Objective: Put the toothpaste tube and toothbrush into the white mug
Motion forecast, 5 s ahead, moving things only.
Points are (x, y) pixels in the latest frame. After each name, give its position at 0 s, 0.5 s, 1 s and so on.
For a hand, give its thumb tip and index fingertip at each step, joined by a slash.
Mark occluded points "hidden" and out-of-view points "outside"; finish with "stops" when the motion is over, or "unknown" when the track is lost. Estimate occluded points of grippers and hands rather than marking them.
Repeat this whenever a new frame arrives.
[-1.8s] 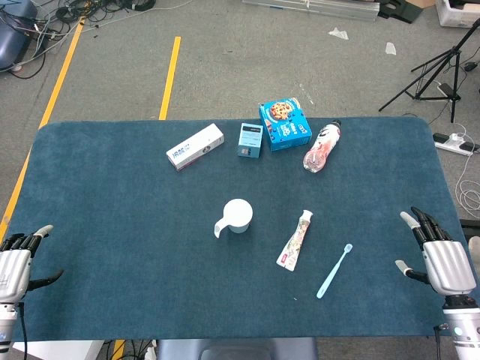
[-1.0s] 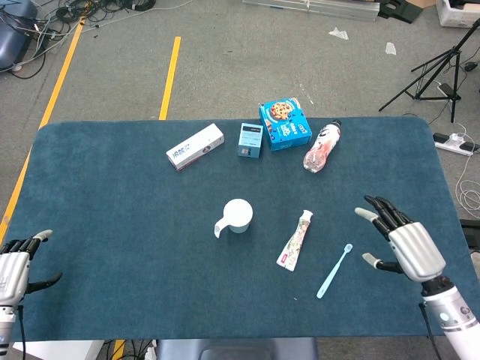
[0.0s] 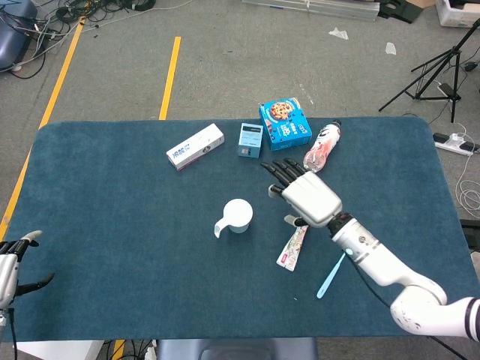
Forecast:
white mug with handle: (236, 216) (236, 216) (236, 216) (236, 216) (236, 216) (236, 216) (235, 214) (241, 214) (249, 203) (267, 188) (281, 179)
left robot hand: (54, 273)/(41, 232) (49, 275)/(36, 234) (47, 277)/(33, 236) (46, 277)/(32, 236) (44, 277)/(29, 236) (40, 278)/(25, 239) (38, 278)/(25, 246) (39, 278)/(26, 246) (40, 278)/(27, 246) stops
right robot hand: (285, 218)/(271, 196) (267, 221)/(252, 202) (256, 225)/(241, 208) (253, 228)/(239, 211) (249, 227)/(236, 211) (247, 226)/(236, 212) (246, 224)/(238, 213) (250, 222)/(243, 212) (261, 213)/(253, 203) (279, 200)/(272, 190) (292, 193)/(286, 183)

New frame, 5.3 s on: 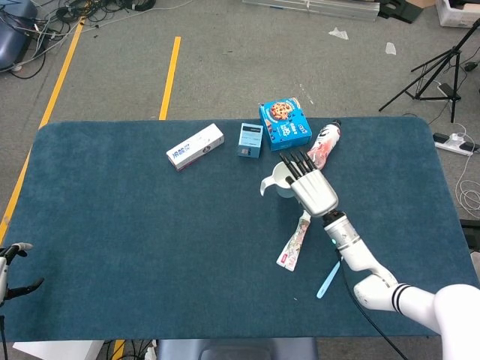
white mug with handle: (283, 179) (289, 185) (297, 190) (301, 194) (307, 195) stops
right robot hand: (295, 193)/(289, 184) (300, 199)/(295, 189) (307, 203)/(303, 193) (309, 208)/(308, 199) (317, 212)/(313, 202) (318, 212)/(314, 200) (314, 225)/(300, 208) (305, 230)/(290, 216) (301, 232)/(287, 218) (301, 233)/(287, 219) (298, 235)/(284, 220)

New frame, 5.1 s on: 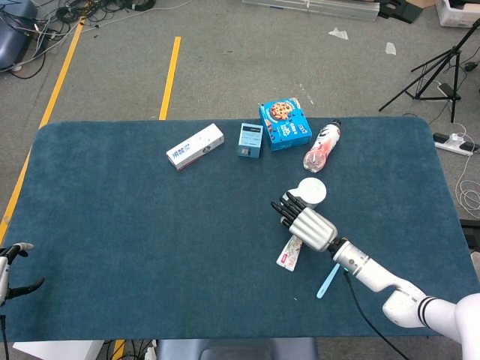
toothpaste tube: (295, 243) (295, 243) (295, 243) (295, 243) (295, 243) (296, 243) (297, 243) (296, 245) (295, 244) (293, 239) (292, 230)
right robot hand: (298, 236)/(283, 220) (296, 238)/(277, 220) (300, 237)/(282, 218) (301, 237)/(286, 219) (301, 238)/(287, 223) (302, 239)/(288, 226) (302, 239)/(290, 227) (302, 240)/(290, 228) (303, 240)/(290, 228) (303, 236)/(289, 224) (305, 229)/(290, 216)

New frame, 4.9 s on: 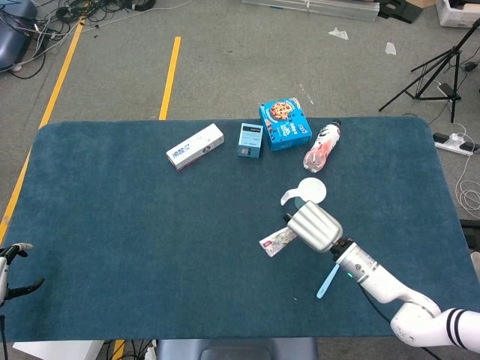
toothpaste tube: (290, 234) (307, 207) (328, 184) (335, 177) (337, 178) (331, 182) (324, 182) (319, 185) (319, 187) (316, 189) (313, 188)
right robot hand: (303, 232)/(287, 220) (320, 207)/(305, 193) (339, 184)/(325, 168) (342, 178)/(329, 162) (340, 179)/(329, 165) (334, 182)/(322, 169) (326, 182)/(314, 169) (321, 185)/(309, 172) (320, 187)/(308, 174) (316, 189)/(304, 177) (313, 189)/(301, 178)

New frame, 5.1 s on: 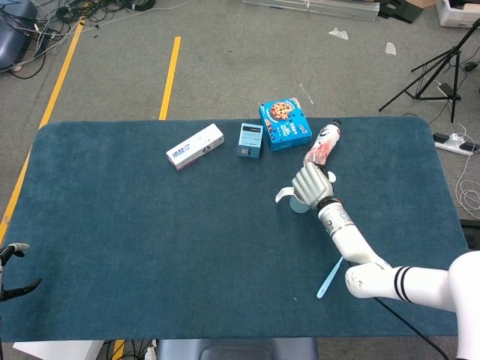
right robot hand: (312, 189)/(300, 178) (310, 191)/(296, 177) (311, 199)/(293, 179) (317, 222)/(299, 200) (324, 251)/(307, 231) (328, 270)/(312, 252) (331, 283)/(316, 267) (334, 289)/(317, 273) (333, 290)/(317, 275) (330, 290)/(314, 277) (329, 289)/(313, 278)

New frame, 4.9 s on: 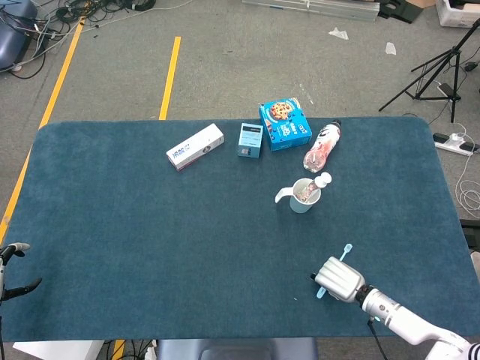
light blue toothbrush: (334, 272) (337, 273) (341, 275) (340, 272) (336, 266) (332, 258) (323, 248) (313, 232) (311, 214) (313, 204) (314, 202)
right robot hand: (329, 290)/(313, 277) (330, 288)/(314, 278) (330, 288)/(315, 277) (329, 286)/(316, 273) (328, 280)/(317, 266) (328, 274)/(320, 261) (319, 263)/(318, 255) (311, 246)/(316, 239) (307, 225)/(316, 218) (310, 211)/(318, 205) (311, 206)/(319, 200)

